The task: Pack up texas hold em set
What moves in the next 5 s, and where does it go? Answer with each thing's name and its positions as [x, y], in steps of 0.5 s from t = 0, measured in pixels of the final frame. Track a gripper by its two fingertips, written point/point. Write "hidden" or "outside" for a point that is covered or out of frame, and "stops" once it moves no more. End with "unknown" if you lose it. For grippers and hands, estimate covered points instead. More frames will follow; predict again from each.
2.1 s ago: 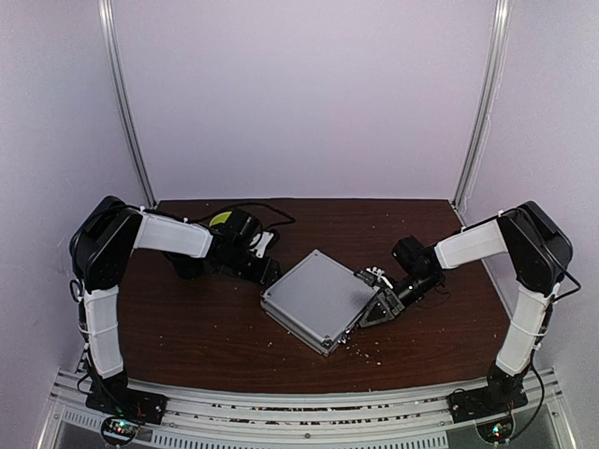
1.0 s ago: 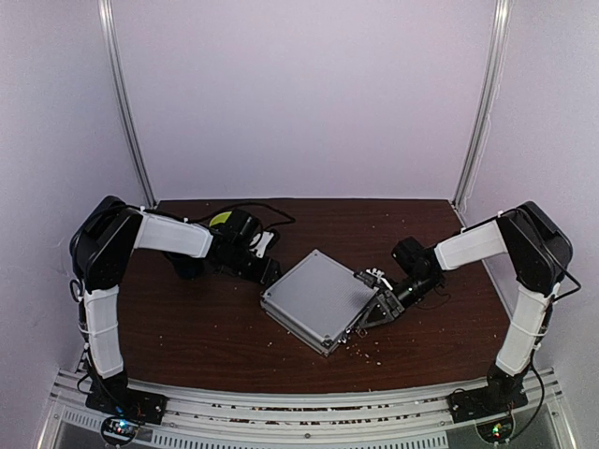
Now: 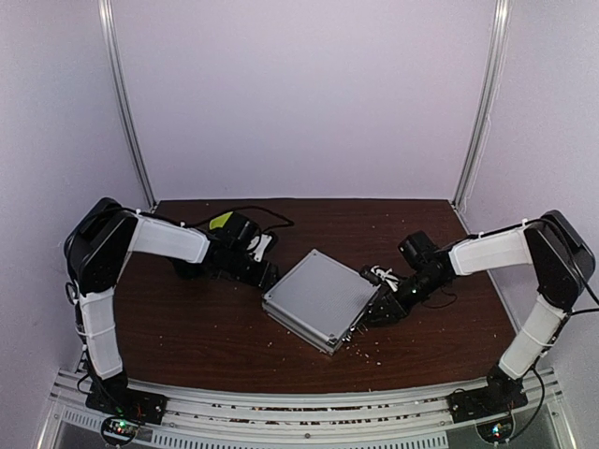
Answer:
silver aluminium poker case: [322, 300] [319, 300] [315, 299] [314, 300] [314, 301] [311, 302] [309, 302] [307, 300] [302, 295] [295, 288] [287, 281]
left gripper: [275, 290]/[281, 283] [272, 290]/[278, 283] [269, 289]/[274, 283] [287, 301]/[297, 291] [305, 313]/[319, 300] [328, 338]/[335, 327] [339, 342]/[346, 335] [334, 324]/[345, 319] [326, 316]/[337, 310] [319, 314]/[330, 308] [311, 313]/[323, 306]
right gripper: [359, 323]/[363, 327] [353, 327]/[357, 332] [351, 325]/[356, 329] [353, 327]/[357, 332] [355, 330]/[358, 334] [352, 325]/[356, 330] [350, 323]/[355, 327] [350, 317]/[354, 322] [352, 309]/[356, 312] [359, 303]/[361, 306] [366, 297]/[367, 300]

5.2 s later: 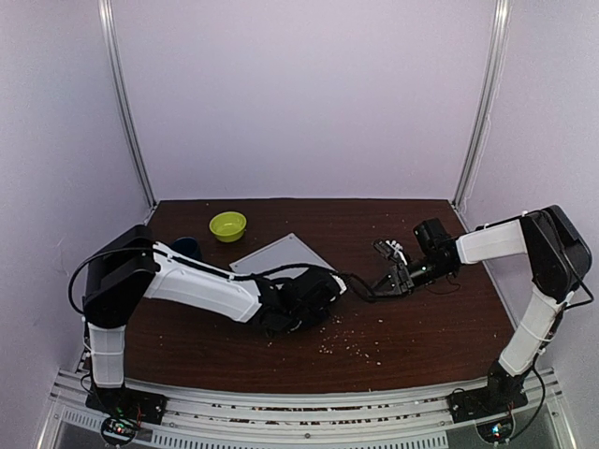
silver aluminium poker case: [285, 279] [285, 279] [285, 279] [285, 279] [286, 280] [289, 283] [293, 283] stops
left gripper: [309, 312]/[321, 305] [310, 315]/[321, 306] [299, 302]/[309, 293] [272, 270]/[281, 261] [265, 259]/[272, 252] [275, 268]/[280, 263] [279, 268]/[283, 264] stops
right gripper: [368, 295]/[369, 298] [367, 294]/[368, 298] [363, 298]/[365, 302] [356, 307]/[359, 311] [338, 312]/[344, 318] [309, 314]/[320, 325] [314, 316]/[324, 325] [319, 315]/[329, 324] [318, 317]/[329, 325] stops

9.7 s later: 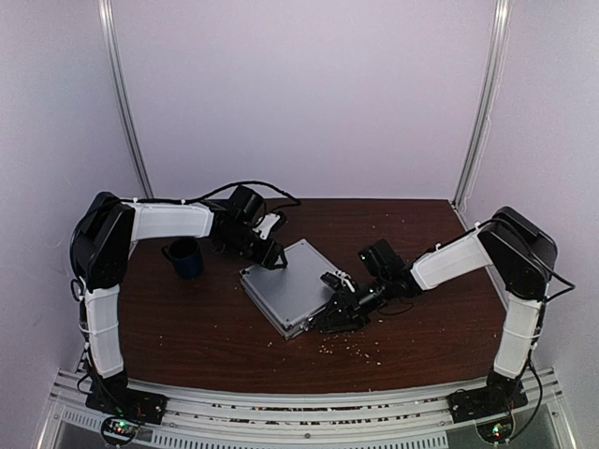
right gripper: [308, 324]/[322, 333] [312, 321]/[323, 329] [314, 319]/[323, 328] [314, 320]/[323, 330] [314, 321]/[322, 332] [314, 321]/[322, 333] [313, 322]/[322, 332] [311, 321]/[323, 330] [313, 320]/[325, 331] [309, 321]/[321, 333] [318, 313]/[329, 324]

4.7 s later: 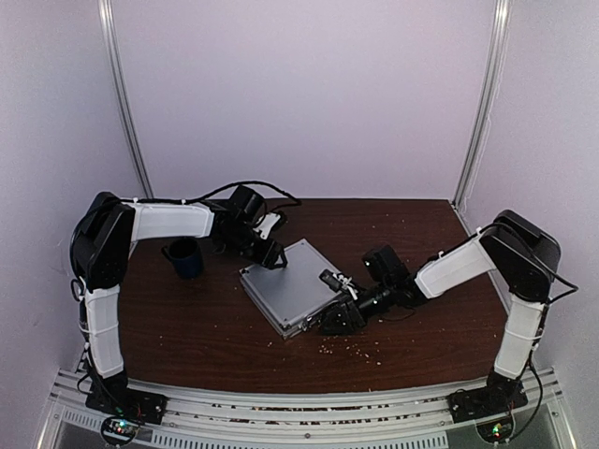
silver aluminium poker case: [294, 286] [298, 286] [302, 286] stops
left gripper: [284, 268]/[287, 265] [279, 273]/[283, 269] [275, 278]/[279, 274] [270, 283]/[275, 279] [273, 273]/[277, 269] [288, 275]/[292, 271] [291, 273]/[295, 269] stops
right gripper: [307, 322]/[320, 334] [323, 308]/[334, 318] [340, 295]/[347, 302] [356, 282]/[361, 287] [368, 286]/[371, 291] [340, 310]/[349, 323] [330, 320]/[338, 326] [330, 315]/[337, 321] stops

